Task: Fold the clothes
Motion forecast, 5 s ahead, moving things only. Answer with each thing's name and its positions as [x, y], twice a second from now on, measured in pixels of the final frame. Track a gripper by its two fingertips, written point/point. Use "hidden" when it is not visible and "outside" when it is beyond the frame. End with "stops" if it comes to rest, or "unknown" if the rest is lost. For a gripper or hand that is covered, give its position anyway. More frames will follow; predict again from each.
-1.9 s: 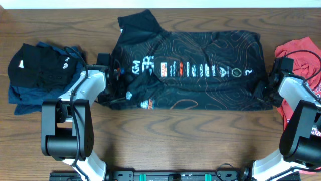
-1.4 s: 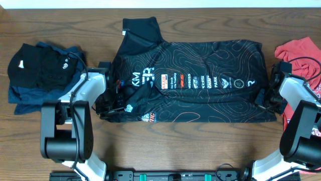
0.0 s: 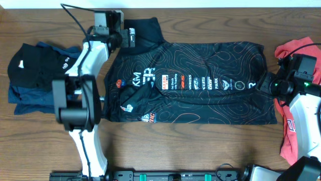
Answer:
robot's left gripper: [115, 36]/[135, 36] [120, 38]/[135, 38] [133, 40]/[134, 40] [129, 41]/[130, 41] [130, 44]/[130, 44] [130, 45]/[130, 45] [130, 46]/[130, 46] [130, 41]/[130, 41] [127, 40]/[135, 38] [129, 39]/[137, 38] [135, 40]/[135, 40]
robot's right gripper: [257, 80]/[271, 87] [258, 80]/[271, 87] [259, 77]/[272, 83] [264, 56]/[274, 60] [260, 52]/[270, 55] [256, 52]/[266, 56] [256, 52]/[257, 52] [258, 50]/[267, 54] [255, 46]/[265, 50] [254, 48]/[263, 52] [260, 48]/[260, 48]

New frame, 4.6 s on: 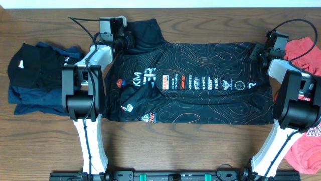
black patterned jersey: [189, 80] [189, 80] [189, 80] [189, 80] [189, 80] [189, 82] [189, 89] [189, 97] [190, 100] stops
robot's left gripper: [132, 39]/[135, 38] [135, 41]/[136, 41] [136, 42]/[136, 42] [136, 42]/[136, 42] [135, 42]/[136, 42] [132, 44]/[133, 44] [123, 59]/[123, 59] [122, 82]/[122, 82] [119, 94]/[119, 93] [121, 104]/[121, 104] [115, 108]/[122, 105]
robot's right gripper: [255, 48]/[263, 52] [260, 48]/[260, 48] [262, 44]/[271, 48] [261, 45]/[270, 49] [262, 46]/[262, 46] [268, 47]/[268, 47] [270, 64]/[270, 64] [272, 84]/[272, 84] [276, 93]/[276, 93] [278, 95]/[278, 95] [278, 95]/[279, 95]

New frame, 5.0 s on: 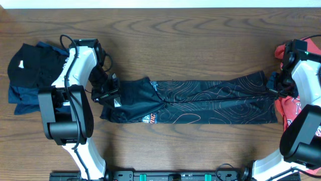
robot's left gripper: [115, 108]/[122, 105] [130, 91]/[138, 88] [144, 84]/[153, 82] [146, 87]/[153, 86] [150, 94]/[150, 93] [160, 97]/[160, 97] [143, 95]/[155, 95] [137, 94]/[149, 93] stops
robot's right gripper: [278, 95]/[279, 95] [276, 96]/[281, 97] [276, 96]/[281, 98] [276, 96]/[281, 98] [276, 96]/[281, 98] [276, 96]/[281, 98] [273, 91]/[280, 93] [264, 77]/[271, 79] [264, 79]/[264, 79] [263, 89]/[263, 89] [269, 100]/[270, 100]

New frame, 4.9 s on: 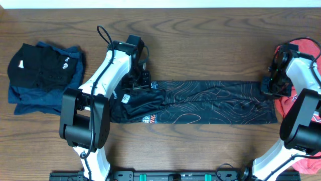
black patterned jersey: [192, 102] [192, 102] [192, 102] [192, 102] [192, 102] [192, 101] [182, 101] [175, 102] stops
robot's left gripper: [138, 94]/[149, 92] [138, 94]/[149, 92] [138, 94]/[149, 92] [138, 94]/[150, 92] [138, 94]/[150, 92] [132, 94]/[144, 92] [128, 94]/[140, 91] stops
robot's right gripper: [269, 99]/[269, 99] [269, 102]/[279, 104] [262, 98]/[277, 102] [259, 101]/[273, 105] [261, 100]/[268, 102] [268, 100]/[268, 100] [241, 85]/[241, 85] [214, 92]/[214, 92] [206, 93]/[209, 92] [199, 96]/[204, 95] [208, 102]/[217, 100]

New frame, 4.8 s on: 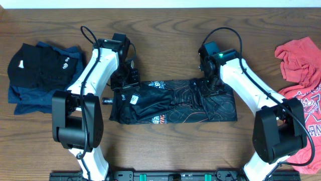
robot's left gripper: [128, 94]/[140, 91] [128, 94]/[140, 91] [128, 94]/[140, 91] [128, 94]/[140, 91] [128, 94]/[140, 91] [128, 94]/[140, 91] [128, 94]/[140, 91] [124, 95]/[137, 92] [111, 101]/[131, 96] [118, 105]/[134, 101] [133, 107]/[138, 106]
robot's right gripper: [205, 96]/[214, 94] [209, 107]/[218, 105] [213, 106]/[213, 105] [192, 110]/[194, 109] [194, 104]/[196, 103] [213, 100]/[215, 100] [197, 108]/[198, 107] [193, 108]/[196, 107] [207, 85]/[216, 83] stops

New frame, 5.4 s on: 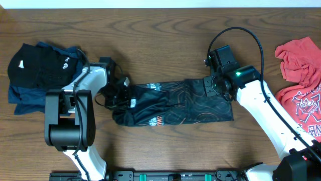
black patterned jersey: [175, 103] [146, 99] [157, 102] [165, 104] [167, 104] stops
robot's left gripper: [128, 109]/[129, 109] [105, 87]/[105, 87] [152, 94]/[152, 94] [167, 97]/[170, 97] [172, 100]/[176, 101] [180, 106]/[189, 110] [131, 74]/[145, 74] [123, 86]/[136, 83] [134, 95]/[146, 93] [134, 102]/[145, 101] [134, 102]/[145, 101]
robot's right gripper: [208, 86]/[217, 85] [218, 86]/[228, 85] [218, 89]/[227, 89] [218, 90]/[227, 89] [218, 90]/[227, 89] [218, 90]/[227, 89] [197, 90]/[205, 87] [174, 105]/[180, 98] [189, 95]/[191, 93] [203, 98]/[207, 97] [196, 95]/[202, 93]

